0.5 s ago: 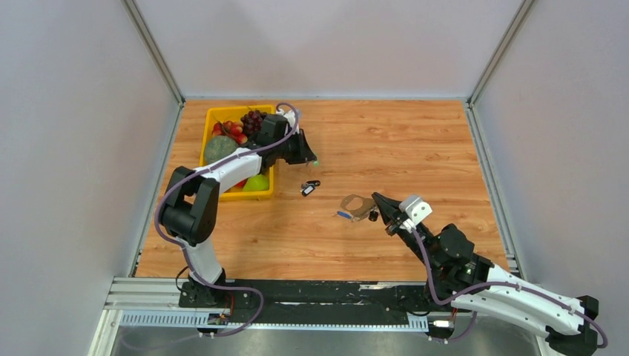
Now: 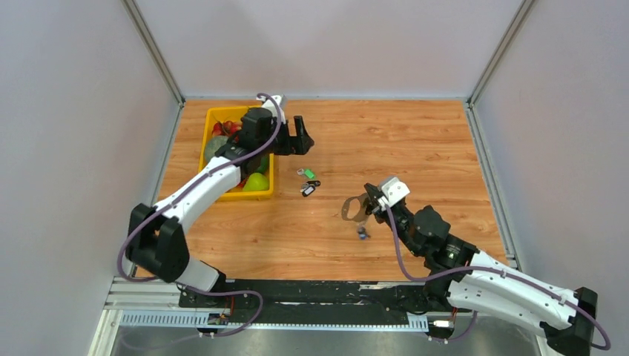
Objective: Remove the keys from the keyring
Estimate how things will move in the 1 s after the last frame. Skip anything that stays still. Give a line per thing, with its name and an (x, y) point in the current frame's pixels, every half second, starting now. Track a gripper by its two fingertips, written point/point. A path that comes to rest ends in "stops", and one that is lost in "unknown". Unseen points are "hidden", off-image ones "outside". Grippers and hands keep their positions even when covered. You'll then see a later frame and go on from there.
large keyring with keys: (357, 213) (378, 185) (386, 180)
robot's left gripper: (288, 142)/(312, 142) (260, 143)/(287, 147) (245, 153)/(273, 155)
robot's right gripper: (366, 185)/(366, 185) (374, 166)/(375, 165) (393, 125)/(424, 128)

